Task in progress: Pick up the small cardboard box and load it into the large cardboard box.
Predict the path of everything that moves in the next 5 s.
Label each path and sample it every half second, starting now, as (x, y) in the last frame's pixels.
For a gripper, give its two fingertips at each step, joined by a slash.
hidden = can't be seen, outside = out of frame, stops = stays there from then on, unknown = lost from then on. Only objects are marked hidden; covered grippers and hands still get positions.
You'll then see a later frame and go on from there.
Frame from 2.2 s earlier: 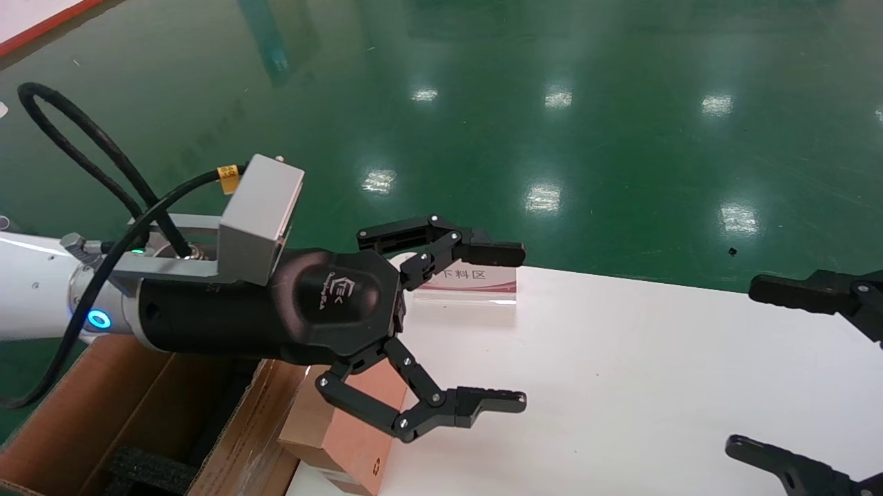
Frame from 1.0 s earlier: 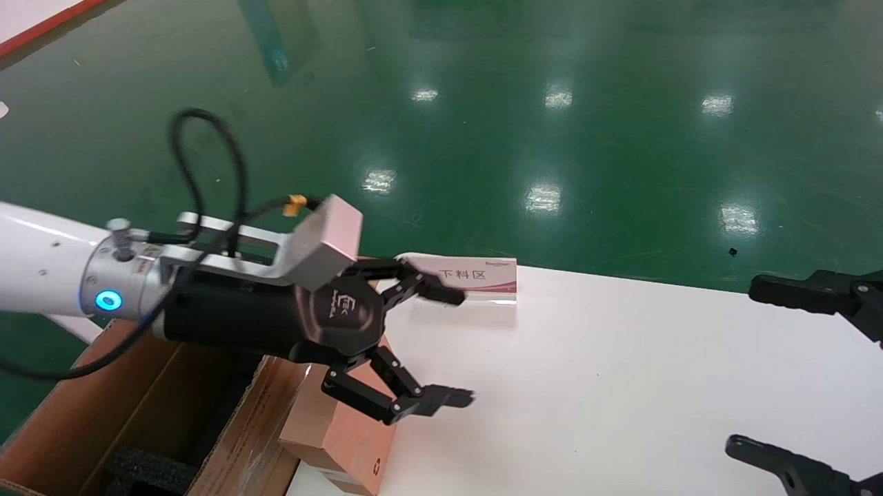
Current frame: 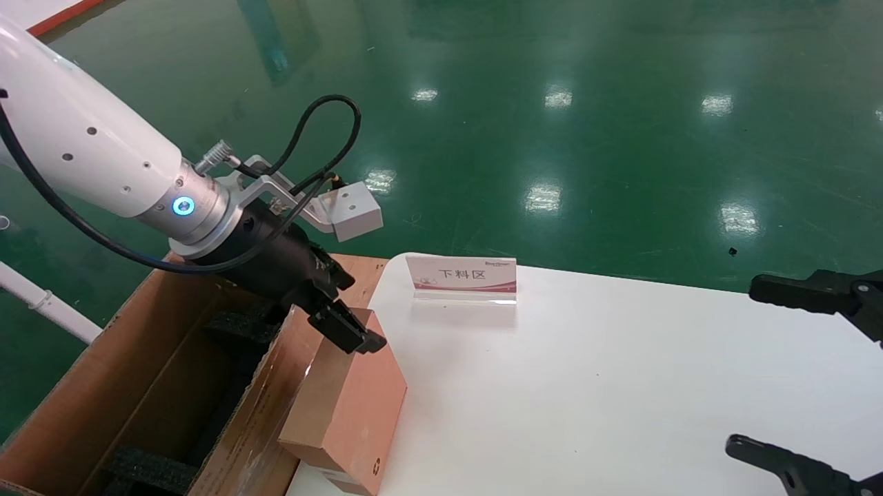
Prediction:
small cardboard box: (345, 402) (345, 402) (345, 402) (345, 402) (345, 402) (344, 402) (343, 402) (342, 401) (340, 402) (334, 406) (335, 352)
robot's left gripper: (392, 352)/(375, 297) (377, 371)/(356, 318) (363, 391)/(340, 338) (353, 408)/(330, 354) (349, 404)/(324, 351) (349, 406)/(325, 354) (352, 413)/(327, 363) (353, 413)/(328, 363) (352, 413)/(330, 366) (350, 408)/(334, 374) (351, 367)/(342, 349)
robot's right gripper: (844, 468)/(856, 316) (844, 468)/(856, 316) (844, 468)/(856, 316) (844, 468)/(856, 316) (844, 468)/(856, 316) (844, 468)/(857, 316) (845, 468)/(857, 316) (845, 467)/(857, 316) (842, 464)/(854, 317) (825, 439)/(837, 328) (810, 401)/(816, 351)

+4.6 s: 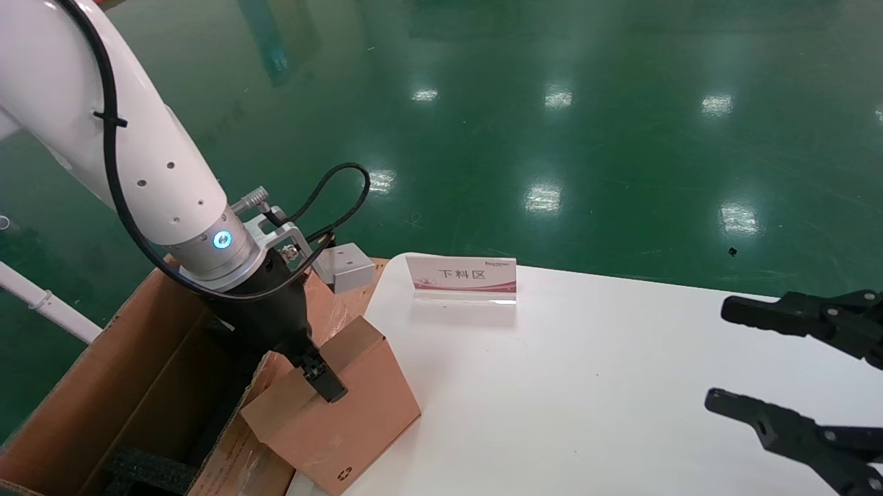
small cardboard box: (333, 406) (336, 339) (270, 218) (212, 209) (171, 284) (130, 358) (121, 372) (121, 371) (117, 368) (113, 367) (109, 367)
robot's left gripper: (350, 406)/(336, 376) (350, 343)/(342, 326) (291, 204)/(280, 187) (210, 215)/(196, 198) (148, 307)/(134, 291) (138, 352)/(125, 339) (134, 365)/(120, 354) (139, 360)/(124, 350) (135, 354)/(120, 344) (129, 352)/(114, 341) (128, 355)/(114, 346)
robot's right gripper: (821, 431)/(832, 332) (809, 395)/(814, 355) (808, 378)/(809, 369) (808, 377)/(809, 370) (808, 382)/(810, 366) (812, 408)/(820, 346) (830, 447)/(842, 324) (844, 465)/(856, 316) stops

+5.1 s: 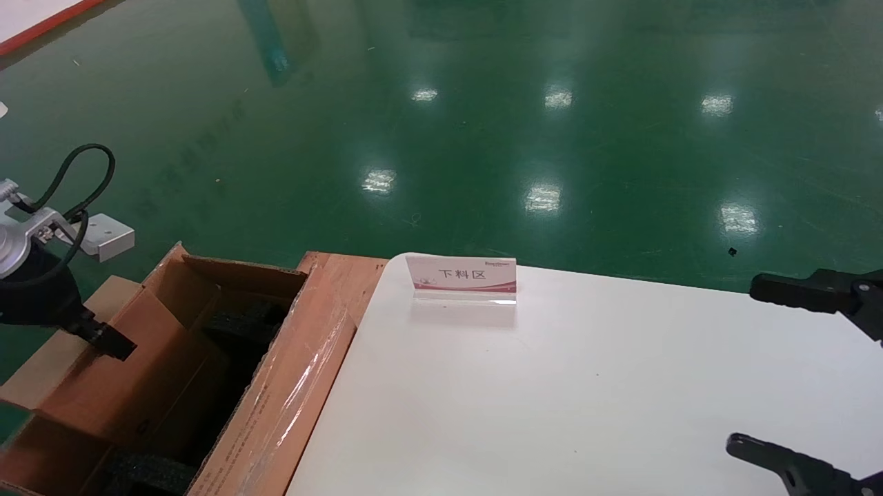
small cardboard box: (109, 368) (112, 372) (121, 357) (128, 367) (144, 381) (172, 401) (195, 417) stops
robot's left gripper: (128, 357)/(114, 348) (131, 360)/(118, 353) (138, 340)/(126, 332) (146, 349)/(134, 341) (145, 360)/(134, 352) (146, 361)/(132, 352) (158, 360)/(131, 340) (240, 319)/(211, 284) (319, 288)/(291, 246) (395, 323)/(374, 275) (483, 376)/(469, 314)

